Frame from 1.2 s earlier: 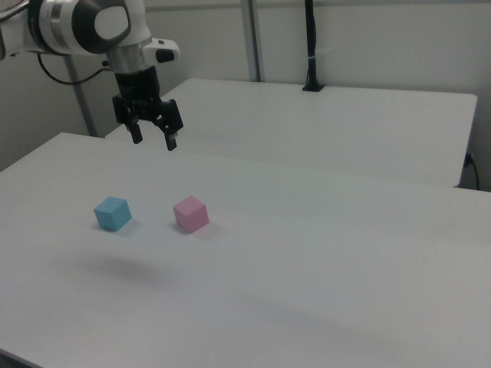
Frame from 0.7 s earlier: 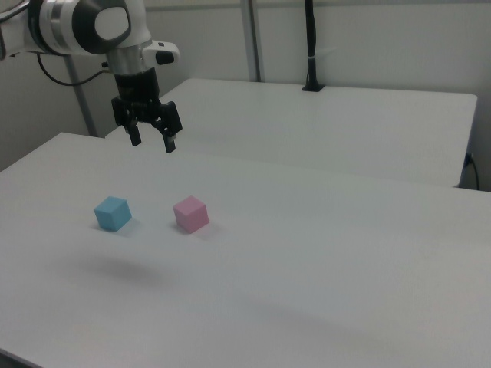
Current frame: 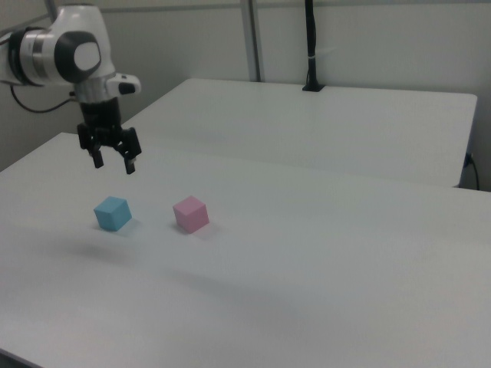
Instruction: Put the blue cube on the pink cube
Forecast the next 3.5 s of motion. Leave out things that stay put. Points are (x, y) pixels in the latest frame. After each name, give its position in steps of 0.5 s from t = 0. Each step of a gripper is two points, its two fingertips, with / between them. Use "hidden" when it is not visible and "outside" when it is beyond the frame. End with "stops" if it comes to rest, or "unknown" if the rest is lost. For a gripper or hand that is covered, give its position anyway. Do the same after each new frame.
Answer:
blue cube: (113, 214) (113, 214) (113, 214) (126, 208) (157, 196) (178, 191) (187, 195) (186, 197)
gripper: (132, 172)/(103, 167) (120, 199)/(94, 193) (117, 210)/(92, 204) (117, 215)/(103, 211) (141, 199)/(126, 196) (187, 192)/(171, 190) (191, 195)/(175, 193) (195, 192)/(167, 188)

